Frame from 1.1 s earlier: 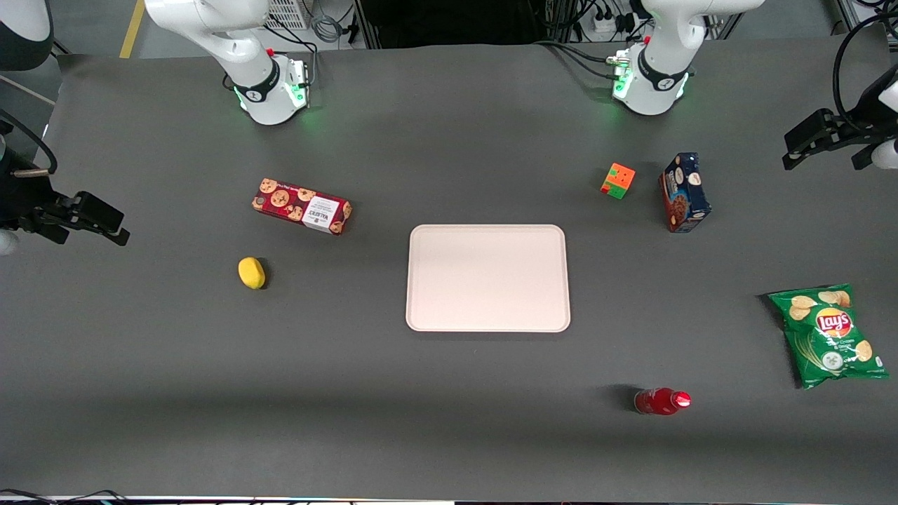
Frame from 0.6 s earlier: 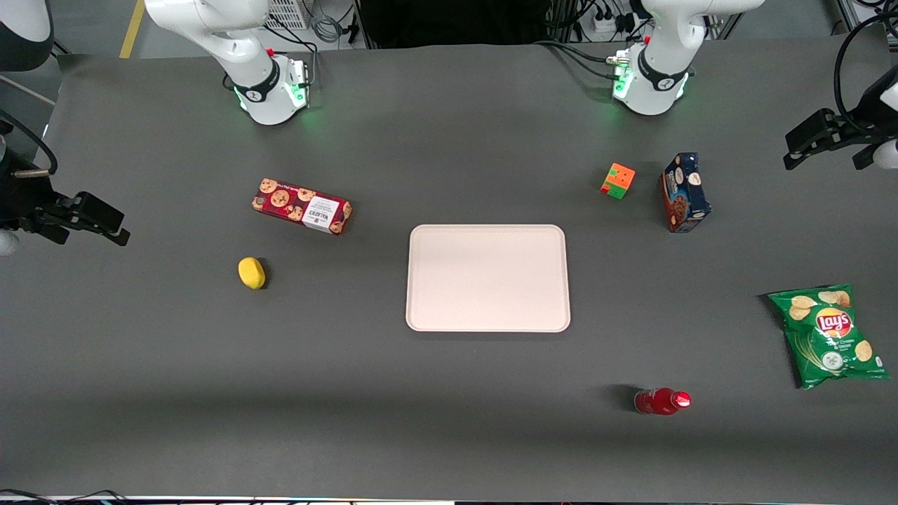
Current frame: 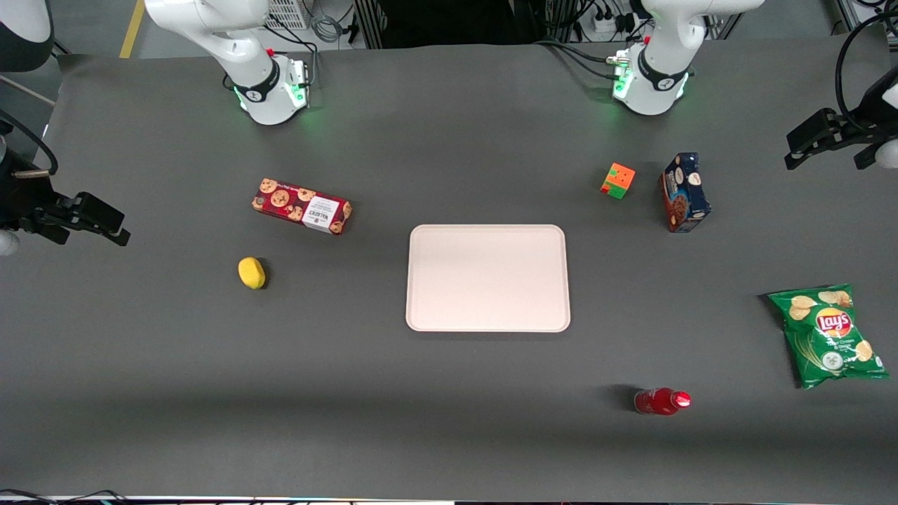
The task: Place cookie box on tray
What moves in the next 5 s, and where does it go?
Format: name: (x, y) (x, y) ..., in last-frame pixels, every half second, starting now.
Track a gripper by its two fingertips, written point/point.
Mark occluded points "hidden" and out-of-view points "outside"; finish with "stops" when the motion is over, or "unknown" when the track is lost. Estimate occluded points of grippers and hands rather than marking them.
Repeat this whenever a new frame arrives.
blue cookie box: (685, 192) (685, 192) (685, 192) (685, 192) (685, 192) (685, 192) (693, 195) (714, 201) (774, 179) (732, 177) (618, 251)
right gripper: (789, 137)/(787, 166) (787, 140)/(786, 168) (796, 110)/(794, 138) (783, 92)/(780, 116) (711, 148)/(710, 165) (675, 170)/(674, 186) (684, 173)/(684, 189) (707, 174)/(707, 192) (773, 144)/(776, 167) (727, 137)/(729, 162) (614, 223)/(614, 245)

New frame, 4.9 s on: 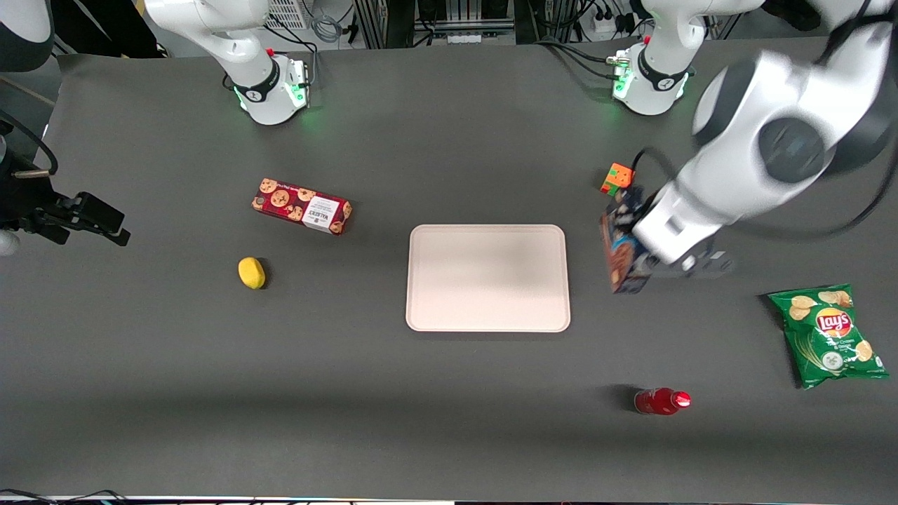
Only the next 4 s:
blue cookie box: (627, 247) (574, 273) (563, 281) (560, 276) stops
right gripper: (623, 217)/(623, 240) (568, 251)/(568, 271) (553, 259)/(553, 279) (550, 257)/(550, 276) (546, 252)/(546, 273) (564, 250)/(563, 272) (611, 246)/(608, 268) (770, 140)/(770, 168) (761, 139)/(762, 166)

